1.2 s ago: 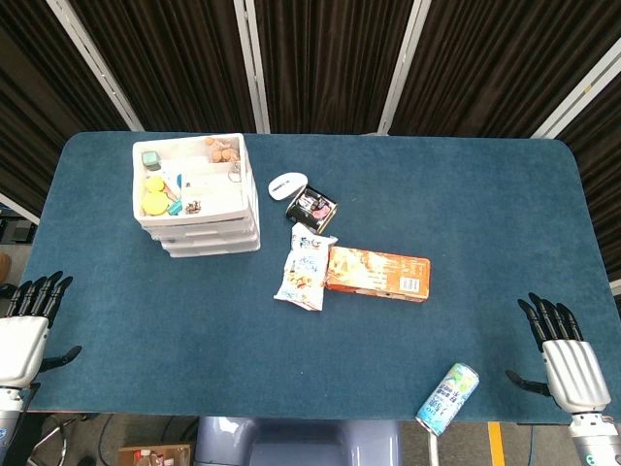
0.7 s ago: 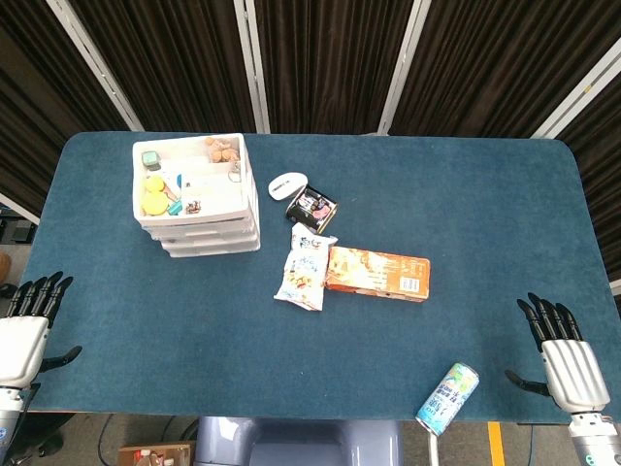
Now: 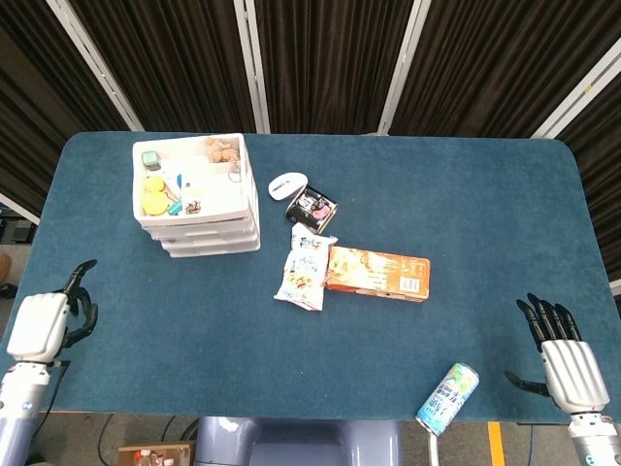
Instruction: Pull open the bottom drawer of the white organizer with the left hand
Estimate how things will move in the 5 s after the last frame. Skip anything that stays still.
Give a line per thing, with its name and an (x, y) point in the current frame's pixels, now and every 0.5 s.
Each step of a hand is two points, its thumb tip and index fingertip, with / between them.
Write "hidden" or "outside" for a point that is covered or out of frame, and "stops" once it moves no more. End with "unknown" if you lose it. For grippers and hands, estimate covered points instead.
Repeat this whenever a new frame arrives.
translucent bottom drawer: (211, 219) (211, 219) (211, 219) (211, 219) (211, 219) (211, 221) (212, 233) (212, 239) (212, 238) (213, 243) (216, 253)
white marker with blue cap: hidden hidden hidden hidden hidden hidden (209, 254) (209, 260) (209, 262) (212, 269) (215, 281)
left robot hand: (95, 306)/(96, 261) (141, 286)/(145, 255) (201, 280)/(203, 255) (216, 276)/(216, 254) (220, 271)/(220, 251) (227, 270)/(228, 251) (226, 281)/(232, 266) (220, 295)/(230, 276) (209, 284)/(218, 261) (203, 282)/(212, 268) (203, 291)/(213, 284)

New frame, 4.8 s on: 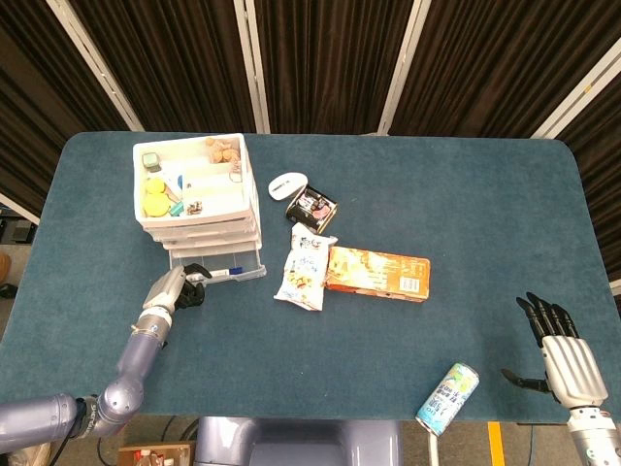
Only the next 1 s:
translucent bottom drawer: (214, 248) (217, 262) (217, 263)
white marker with blue cap: (213, 274) (216, 291) (216, 293)
left robot hand: (201, 284)/(211, 277) (206, 300)/(215, 296) (207, 314)/(203, 257)

